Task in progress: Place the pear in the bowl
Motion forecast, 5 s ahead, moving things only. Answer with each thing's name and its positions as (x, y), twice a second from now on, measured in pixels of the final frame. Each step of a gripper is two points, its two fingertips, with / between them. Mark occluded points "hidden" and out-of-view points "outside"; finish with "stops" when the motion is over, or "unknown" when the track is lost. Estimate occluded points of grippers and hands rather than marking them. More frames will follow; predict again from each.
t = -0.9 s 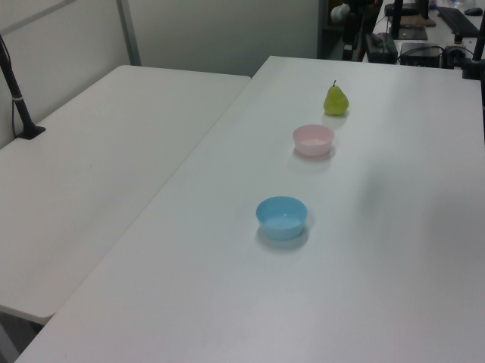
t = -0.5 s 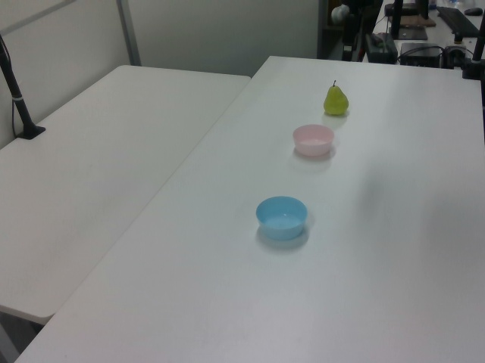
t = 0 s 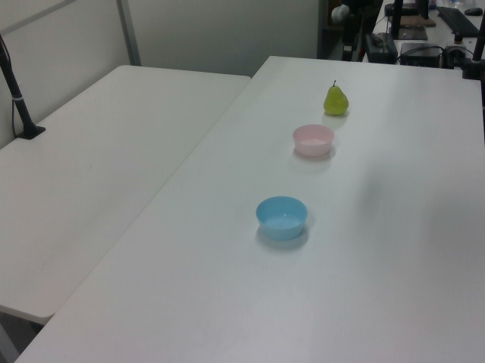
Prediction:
gripper: (351, 51)/(347, 61) (351, 51)/(347, 61) (352, 49)/(347, 60) (344, 39)/(342, 51) (340, 42)/(338, 54) (338, 50)/(336, 64) (339, 71)/(338, 86) (338, 82)/(336, 96) (336, 88)/(334, 102) (334, 96)/(333, 104) (333, 95)/(333, 104)

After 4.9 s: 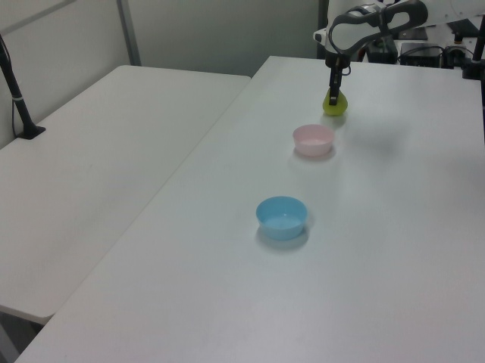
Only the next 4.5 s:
green pear: (335, 103) (340, 79) (335, 62) (326, 70) (319, 100) (315, 122) (316, 131) stops
gripper: (333, 96)/(332, 104) (338, 72)/(338, 80) (333, 55)/(333, 62) (324, 61)/(323, 68) (313, 98)/(312, 107) (313, 116)/(312, 125) (313, 123)/(312, 133) (313, 110)/(310, 126) (327, 64)/(323, 80) (351, 34)/(345, 48)

